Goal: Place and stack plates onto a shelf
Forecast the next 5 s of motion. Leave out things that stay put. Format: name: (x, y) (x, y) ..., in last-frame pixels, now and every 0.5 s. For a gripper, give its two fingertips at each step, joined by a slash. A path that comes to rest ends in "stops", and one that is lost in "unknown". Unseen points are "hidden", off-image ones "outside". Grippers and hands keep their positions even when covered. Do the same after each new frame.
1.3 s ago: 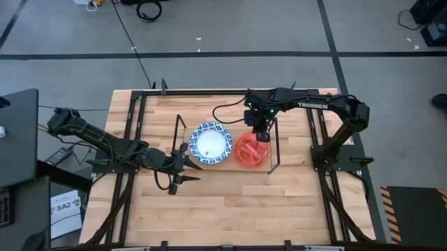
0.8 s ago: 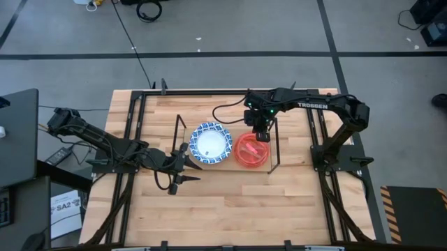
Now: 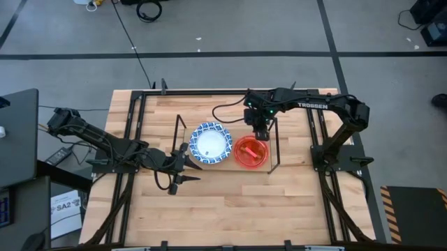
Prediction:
robot's left gripper: (202, 170)/(200, 179) (205, 166)/(203, 175) (205, 145)/(205, 154) (187, 131)/(187, 140) (164, 129)/(164, 138) (157, 130)/(158, 139) (168, 137)/(168, 145) (172, 138)/(173, 146) stops
robot's right gripper: (253, 133)/(253, 127) (241, 127)/(241, 122) (235, 124)/(235, 118) (224, 120)/(224, 114) (222, 120)/(222, 114) (222, 120)/(222, 114) (223, 118)/(223, 112) (254, 108)/(254, 100) (299, 103)/(299, 94) (318, 117)/(317, 110) (299, 125)/(299, 118)

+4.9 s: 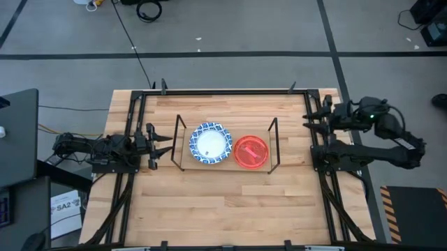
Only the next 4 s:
robot's right gripper: (302, 124)/(302, 117) (292, 129)/(292, 122) (289, 132)/(288, 126) (284, 140)/(282, 134) (282, 146)/(281, 140) (279, 150)/(278, 144) stops

